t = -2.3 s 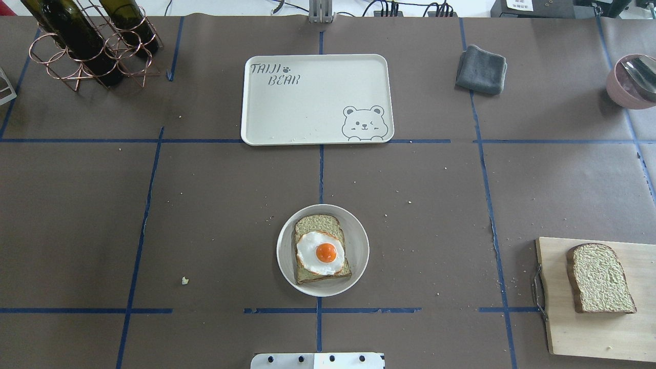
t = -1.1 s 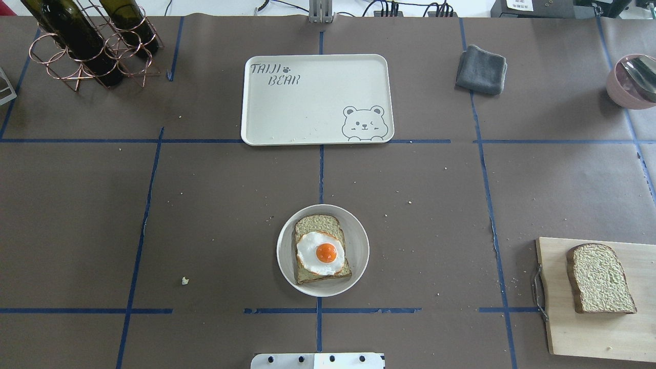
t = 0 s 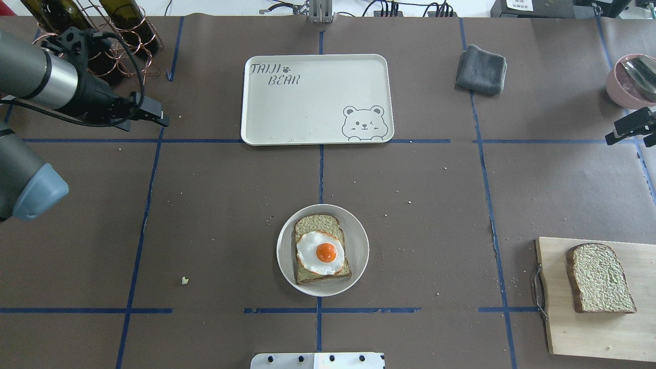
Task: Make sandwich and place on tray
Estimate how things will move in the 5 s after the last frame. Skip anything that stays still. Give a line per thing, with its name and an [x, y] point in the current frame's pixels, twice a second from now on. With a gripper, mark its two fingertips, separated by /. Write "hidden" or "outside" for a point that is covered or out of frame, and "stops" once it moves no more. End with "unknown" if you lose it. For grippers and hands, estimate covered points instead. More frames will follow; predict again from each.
plain bread slice: [601, 279] [601, 279] [601, 279] [601, 279] [601, 279] [597, 278] [592, 277] [583, 275] [577, 273] [580, 249] [571, 215]
robot's left gripper: [129, 127]/[165, 123] [178, 156]/[214, 148] [195, 168]/[231, 158] stops
robot's right gripper: [609, 141]/[644, 143] [574, 178]/[608, 184] [584, 236]/[623, 241] [606, 265]/[647, 269] [609, 273]/[642, 276] [612, 277]/[635, 279] [618, 277]/[618, 277] [608, 273]/[608, 273] [602, 270]/[602, 270] [607, 248]/[607, 248] [607, 211]/[607, 211]

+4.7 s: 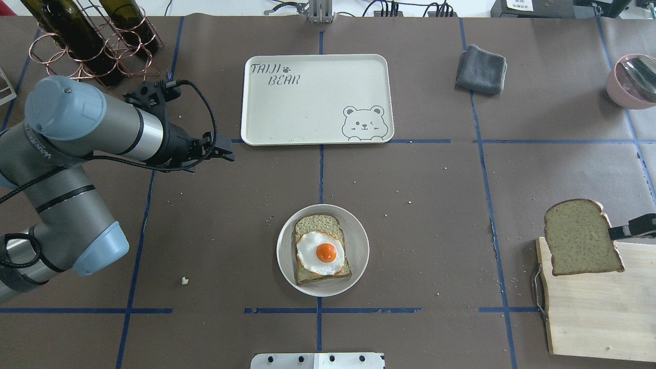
plain bread slice: [581, 238] [566, 203] [490, 153] [408, 182] [326, 231] [312, 247] [322, 231] stops
robot's left gripper: [194, 168]/[230, 158] [195, 168]/[231, 158] [196, 168]/[232, 158] [197, 167]/[232, 158] [197, 167]/[233, 157] [198, 167]/[234, 157] [198, 167]/[234, 157] [201, 166]/[237, 155] [202, 166]/[238, 155] [224, 201]/[261, 189] [251, 245]/[281, 237]
robot's right gripper: [610, 236]/[610, 236] [596, 198]/[596, 198] [521, 140]/[521, 140] [397, 157]/[398, 157] [333, 227]/[333, 227] [330, 251]/[330, 251] [344, 227]/[344, 227] [342, 227]/[349, 228] [337, 220]/[373, 228] [383, 195]/[425, 199] [432, 174]/[474, 172]

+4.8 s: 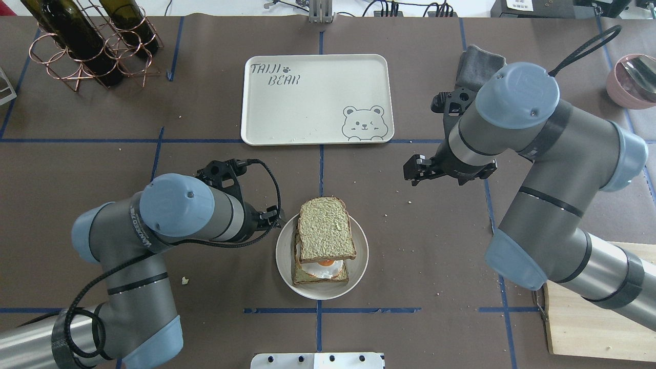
plain bread slice: [327, 230] [327, 230] [327, 230] [327, 230] [332, 229] [339, 205] [332, 146] [322, 87] [314, 66] stops
round white plate: [322, 253] [322, 253] [322, 253] [323, 254] [328, 253] [335, 230] [330, 172] [324, 111] [319, 85] [321, 88] [323, 90]
bread slice with fried egg: [320, 251] [320, 251] [320, 251] [321, 252] [326, 252] [332, 229] [328, 172] [324, 110] [319, 85] [320, 88] [322, 90]
robot's left gripper: [243, 232]/[277, 222] [261, 253]/[279, 248] [268, 257]/[281, 254] [274, 258]/[285, 256] [283, 263]/[286, 262] [298, 247]/[300, 246] [286, 187]/[288, 186] [289, 132]/[290, 130] [293, 112]/[294, 111] [295, 116]/[297, 113] [260, 123]/[281, 103]
robot's right gripper: [414, 182]/[456, 181] [452, 163]/[494, 160] [460, 158]/[502, 156] [461, 157]/[504, 155] [469, 157]/[511, 154] [518, 151]/[560, 143] [594, 152]/[635, 141] [650, 156]/outside outside outside outside

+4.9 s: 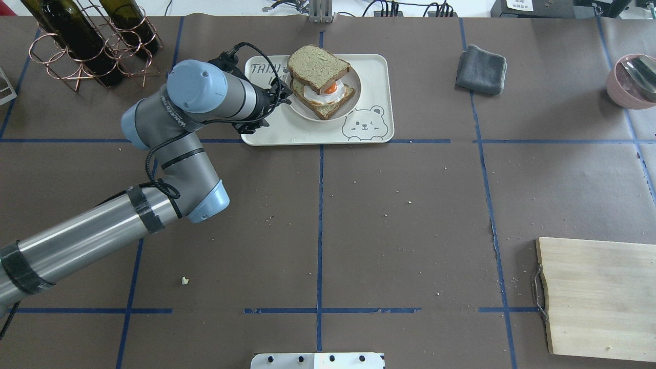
robot's left gripper: [266, 122]/[284, 104] [198, 118]/[232, 104] [119, 91]/[162, 94] [10, 58]/[56, 71] outside/[11, 72] outside outside outside outside outside outside

